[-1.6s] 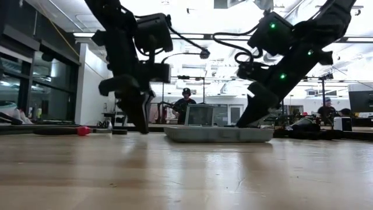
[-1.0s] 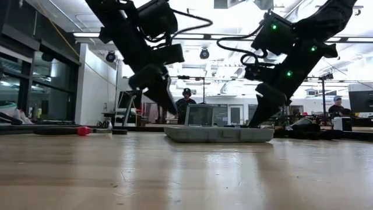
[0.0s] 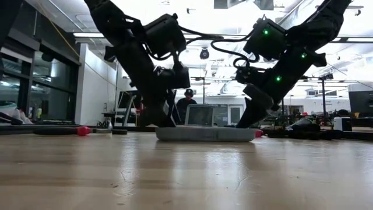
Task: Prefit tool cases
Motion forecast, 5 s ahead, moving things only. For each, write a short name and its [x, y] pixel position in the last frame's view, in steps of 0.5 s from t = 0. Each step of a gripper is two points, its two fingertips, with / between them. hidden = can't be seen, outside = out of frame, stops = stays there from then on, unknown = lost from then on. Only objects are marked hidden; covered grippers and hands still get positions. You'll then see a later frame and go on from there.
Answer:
grey plastic tool case: [206, 133] [205, 133] [205, 133] [205, 132] [208, 132] [212, 132] stops
red-handled hammer: hidden hidden [204, 128] [206, 124] [208, 116] [210, 108] [188, 95] [147, 97] [123, 116] [118, 127] [117, 130]
robot's left gripper: [179, 122]/[178, 133] [182, 130]/[178, 142] [180, 127]/[178, 140] [186, 128]/[186, 139] [186, 131]/[186, 135] [189, 113]/[189, 115] [170, 87]/[171, 89] [118, 83]/[118, 84] [103, 110]/[103, 112] [96, 112]/[95, 114] [161, 87]/[164, 86]
robot's right gripper: [245, 138]/[245, 138] [245, 138]/[245, 138] [245, 138]/[245, 138] [245, 138]/[245, 138] [244, 137]/[244, 137] [239, 111]/[239, 111] [244, 87]/[244, 87] [252, 92]/[252, 92] stops

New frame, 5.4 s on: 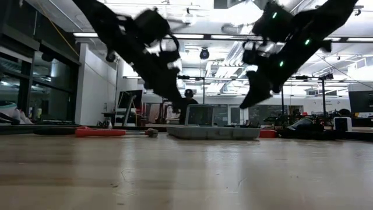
grey plastic tool case: [213, 132] [211, 132] [212, 133] [214, 133] [214, 133] [213, 133] [211, 133] [207, 133] [201, 133] [195, 133] [192, 133]
robot's left gripper: [182, 103]/[185, 103] [193, 129]/[193, 129] [185, 138]/[185, 138] [189, 110]/[189, 110] [180, 114]/[180, 114] [183, 113]/[183, 113] [183, 113]/[183, 113] [178, 116]/[177, 119] [178, 124]/[176, 133] [167, 129]/[165, 134] [173, 127]/[172, 130]
robot's right gripper: [242, 108]/[242, 108] [241, 132]/[241, 132] [243, 135]/[243, 135] [241, 116]/[241, 116] [231, 113]/[231, 113] [226, 125]/[226, 125] [221, 133]/[221, 133] [222, 139]/[222, 139] stops

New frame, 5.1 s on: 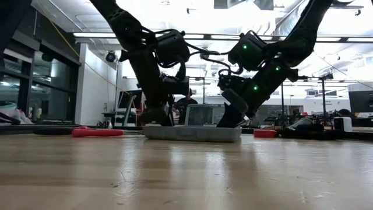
grey plastic tool case: [192, 133] [194, 132] [196, 132] [198, 132] [198, 132] [198, 132] [198, 132] [207, 133] [215, 133] [217, 133] [218, 133]
robot's left gripper: [174, 130]/[173, 132] [175, 129]/[175, 130] [176, 129]/[176, 129] [179, 120]/[179, 120] [181, 118]/[181, 118] [177, 103]/[177, 103] [172, 118]/[172, 118] [184, 136]/[184, 136] [195, 132]/[195, 132] [198, 128]/[198, 128] [206, 113]/[206, 113]
robot's right gripper: [220, 139]/[220, 139] [219, 138]/[219, 138] [218, 131]/[218, 131] [217, 115]/[217, 115] [221, 118]/[221, 118] [221, 118]/[221, 118] [217, 115]/[217, 115] [217, 130]/[217, 130] [219, 127]/[219, 127] [223, 131]/[223, 131] [226, 134]/[226, 134]

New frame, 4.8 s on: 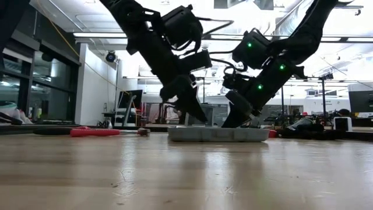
grey plastic tool case: [218, 133] [219, 133] [219, 133] [218, 133] [217, 133] [217, 133] [214, 133] [211, 134] stops
clear tester screwdriver: hidden [197, 125] [197, 125] [196, 125] [197, 125] [189, 118] [167, 106] [116, 101] [78, 128] [61, 135] [61, 135]
robot's left gripper: [207, 119]/[207, 119] [192, 118]/[192, 118] [192, 114]/[192, 114] [193, 121]/[192, 125] [188, 130]/[187, 134] [183, 125]/[183, 126] [154, 106]/[153, 107] [106, 107]/[106, 108] [56, 132]/[56, 133] [44, 124]/[44, 127] [116, 85]/[119, 85]
robot's right gripper: [224, 132]/[224, 132] [226, 134]/[226, 134] [227, 135]/[227, 135] [227, 135]/[227, 135] [227, 136]/[227, 136] [226, 135]/[226, 135] [226, 135]/[226, 135] [220, 130]/[220, 130] [216, 115]/[216, 115] [230, 105]/[230, 105] [231, 105]/[231, 105]

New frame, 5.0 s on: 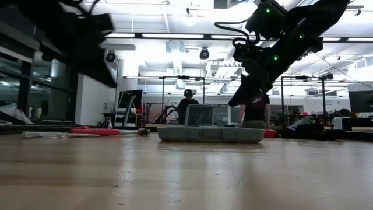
robot's left gripper: [116, 85]/[119, 85] [166, 101]/[168, 100] [181, 116]/[181, 116] [184, 113]/[182, 111] [184, 113]/[184, 112] [194, 103]/[194, 102] [199, 97]/[199, 97] stops
robot's right gripper: [231, 105]/[231, 105] [233, 103]/[233, 103] [235, 117]/[235, 117] [238, 120]/[238, 120] stops

